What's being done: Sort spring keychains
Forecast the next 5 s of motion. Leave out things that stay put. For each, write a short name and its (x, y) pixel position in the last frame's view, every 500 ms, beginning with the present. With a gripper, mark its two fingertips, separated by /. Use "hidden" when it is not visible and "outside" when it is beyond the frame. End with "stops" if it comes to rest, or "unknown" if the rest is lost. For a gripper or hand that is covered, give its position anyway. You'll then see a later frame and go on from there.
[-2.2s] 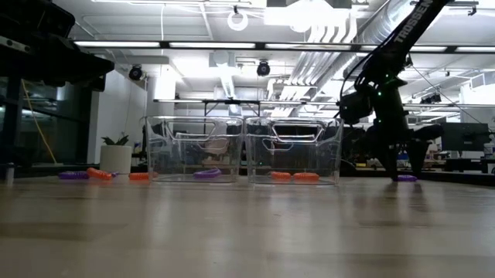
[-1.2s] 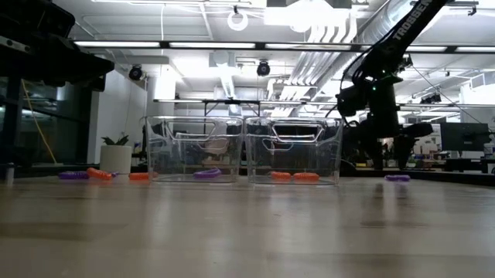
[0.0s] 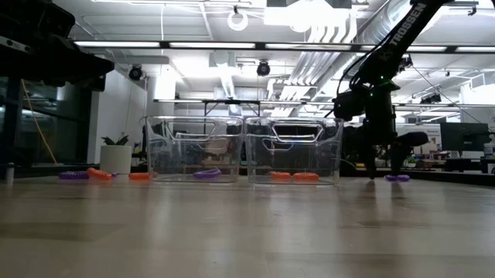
purple spring keychain: (398, 178) (392, 178) (386, 176) (381, 174) (365, 155) (321, 115) (272, 86) (241, 94) (219, 117) (216, 133) (214, 145)
robot's right gripper: (375, 177)/(395, 176) (369, 182)/(389, 182) (375, 184)/(381, 184) (376, 180)/(376, 180) (363, 153)/(363, 153) (307, 105)/(307, 105) (269, 73)/(269, 73) (239, 83)/(239, 83) (216, 103)/(216, 103) (217, 123)/(218, 125) (214, 118)/(219, 126)

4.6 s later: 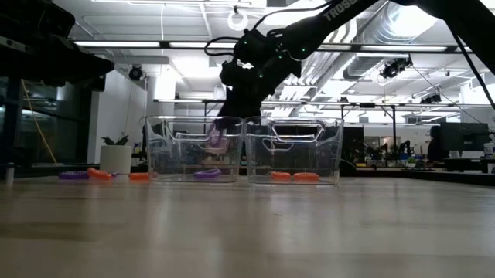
purple spring keychain: (216, 136) (214, 147) (212, 158) (210, 169) stops
robot's right gripper: (216, 122)/(218, 125) (215, 115)/(221, 124) (246, 97)/(249, 106) (299, 76)/(299, 83) (337, 80)/(330, 88) (439, 127)/(424, 134) outside outside outside outside outside

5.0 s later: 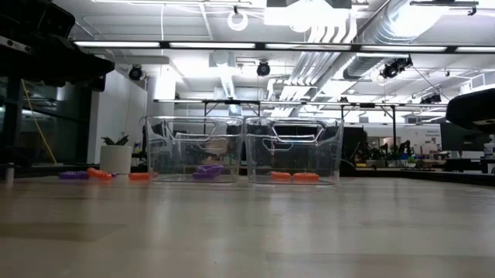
orange spring keychain: hidden hidden (413, 138) (314, 78) (281, 81) (278, 126) (271, 165) (261, 173) stops
robot's right gripper: outside outside (403, 130)/(403, 130) (305, 66)/(305, 66) (290, 76)/(290, 76) (293, 94)/(293, 95) (289, 95)/(296, 101) (290, 74)/(300, 88) (345, 63)/(348, 76) (441, 92)/(444, 103) outside

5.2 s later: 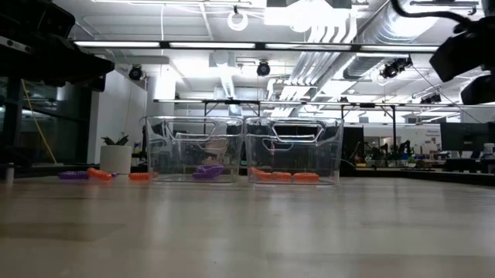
robot's right gripper: outside outside outside outside outside outside outside (492, 188)/(492, 188) (441, 177)/(441, 177) outside/(493, 188) (471, 184)/(452, 187)

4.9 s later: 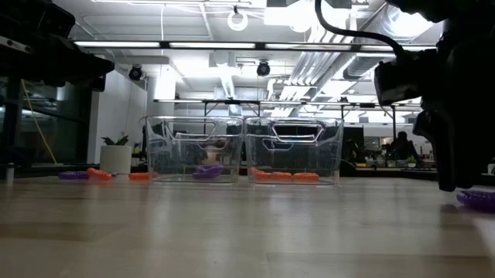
purple spring keychain: (480, 200) (482, 201) (481, 201) (482, 201) (441, 185) (329, 122) (273, 105) (234, 103) (212, 126) (201, 165) (198, 174)
robot's right gripper: (469, 183)/(452, 187) outside/(472, 199) outside/(480, 217) outside (427, 185)/(427, 185) (325, 119)/(325, 119) (243, 60)/(243, 60) (223, 73)/(223, 73) (215, 113)/(216, 114) (214, 110)/(217, 116) (236, 65)/(242, 76)

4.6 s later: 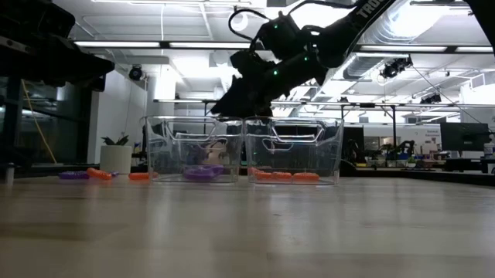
robot's right gripper: (214, 108)/(218, 115) (250, 59)/(256, 71) (337, 29)/(339, 45) outside/(469, 12) outside outside outside outside outside outside outside

